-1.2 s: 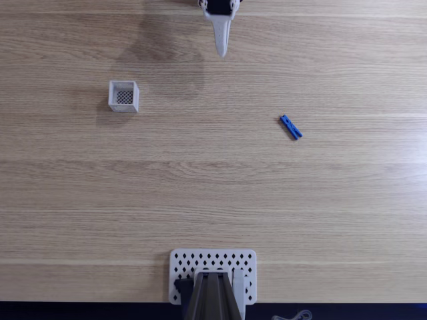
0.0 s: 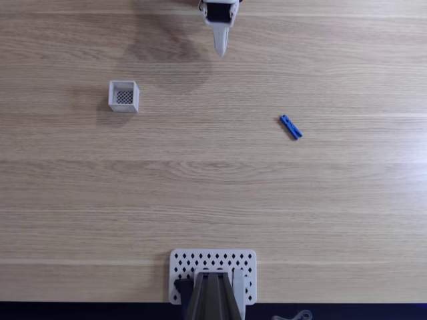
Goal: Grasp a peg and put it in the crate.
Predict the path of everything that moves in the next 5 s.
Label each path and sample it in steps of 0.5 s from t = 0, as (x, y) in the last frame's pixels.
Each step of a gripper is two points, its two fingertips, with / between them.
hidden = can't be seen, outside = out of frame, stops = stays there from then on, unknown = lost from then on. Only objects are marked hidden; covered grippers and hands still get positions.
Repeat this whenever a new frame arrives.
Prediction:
blue clothes peg: (291, 127) (291, 127) (291, 127) (291, 127) (291, 127) (291, 127) (286, 129) (276, 128) (221, 113) (140, 92) (120, 88)
gripper: (223, 56)/(223, 56) (220, 65)/(220, 65) (224, 79)/(224, 79) (274, 90)/(274, 90) (292, 110)/(296, 108) (283, 131)/(296, 124) (280, 134)/(292, 128) (276, 126)/(279, 125) (229, 120)/(232, 120) (128, 84)/(131, 86) (122, 90)/(125, 92)

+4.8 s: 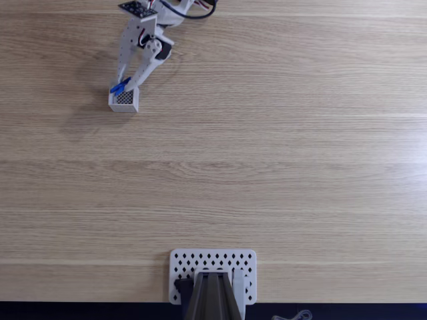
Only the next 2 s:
blue clothes peg: (121, 86) (119, 92) (122, 97) stops
gripper: (125, 86)/(127, 88) (122, 91)/(125, 92) (121, 91)/(129, 96) (185, 100)/(185, 100) (217, 70)/(217, 70)

